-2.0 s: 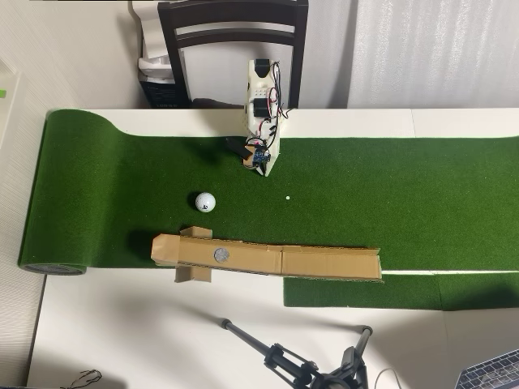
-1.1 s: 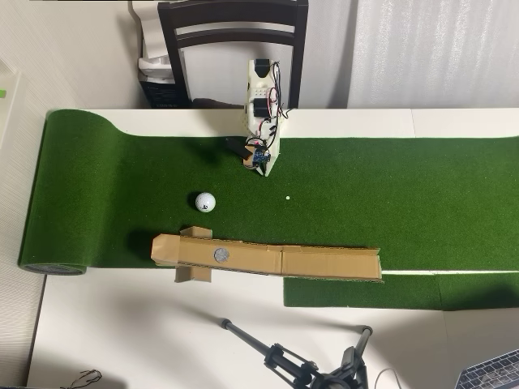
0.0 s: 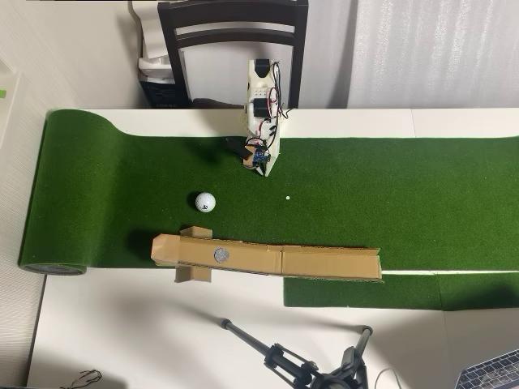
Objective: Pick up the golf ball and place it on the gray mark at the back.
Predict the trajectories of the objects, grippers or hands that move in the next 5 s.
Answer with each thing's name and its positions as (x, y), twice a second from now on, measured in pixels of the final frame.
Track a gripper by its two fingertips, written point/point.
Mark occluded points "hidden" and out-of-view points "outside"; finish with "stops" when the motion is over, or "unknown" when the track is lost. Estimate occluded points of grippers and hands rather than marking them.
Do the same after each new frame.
gripper: (262, 181)/(262, 181) (262, 181)/(262, 181) (263, 182)/(268, 170) (265, 178)/(266, 159) (264, 169)/(268, 150) (257, 167)/(267, 142) (235, 177)/(251, 149) (216, 192)/(234, 163) (207, 207)/(226, 177) (215, 213)/(232, 182) (219, 214)/(234, 182)

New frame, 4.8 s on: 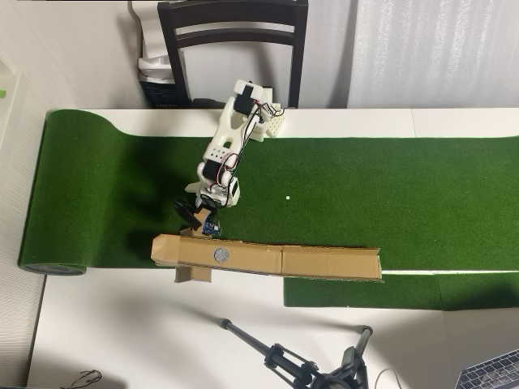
gripper: (218, 214)/(234, 182) (213, 215)/(230, 184) (214, 218)/(228, 185) (212, 217)/(222, 184) (209, 215)/(218, 182) (209, 215)/(218, 182) (210, 216)/(219, 182) (213, 216)/(221, 183) (213, 218)/(221, 185) (214, 217)/(220, 183) (217, 213)/(221, 179)

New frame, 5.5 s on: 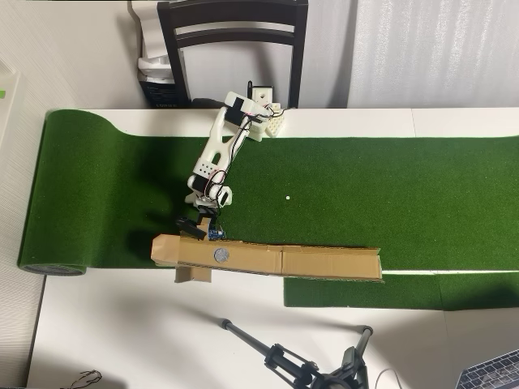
white golf ball: hidden hidden hidden (204, 203) (201, 203) (201, 203) (200, 203) hidden (227, 209) (226, 218) (227, 230)
gripper: (215, 213)/(220, 182) (216, 213)/(220, 188) (213, 212)/(218, 187) (211, 213)/(217, 188) (210, 213)/(217, 188) (210, 213)/(215, 196) (210, 215)/(214, 198) (219, 217)/(221, 200) (227, 216)/(228, 201) (227, 231)/(228, 218) (231, 248)/(231, 233)

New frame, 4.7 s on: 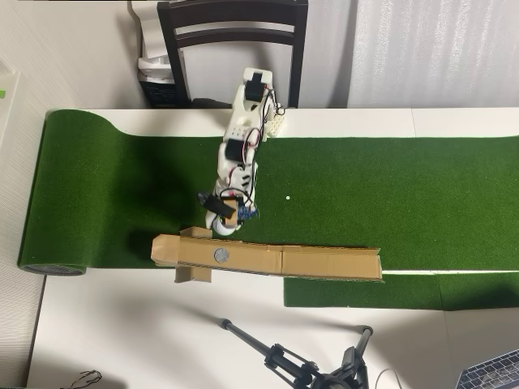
white golf ball: (225, 224) (229, 234) (239, 241) (237, 250) (237, 254) (237, 255) (237, 257) (258, 259) (329, 264) (421, 270) (483, 269)
gripper: (227, 239)/(228, 226) (232, 251)/(233, 237) (242, 257)/(241, 244) (242, 266)/(242, 251) (241, 269)/(242, 256) (242, 270)/(243, 256) (242, 270)/(243, 254) (242, 269)/(242, 246) (250, 269)/(248, 245) (257, 244)/(252, 223) (259, 187)/(254, 173)

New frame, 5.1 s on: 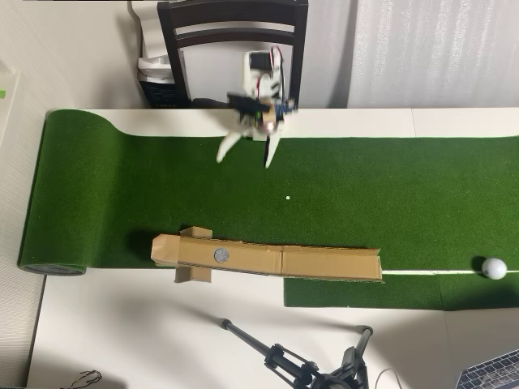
gripper: (259, 174)/(254, 165) (261, 133)/(255, 134) (255, 151)/(251, 155) (260, 180)/(256, 176) (264, 188)/(263, 176) (273, 185)/(274, 172) (274, 187)/(275, 182) (262, 187)/(262, 187) stops

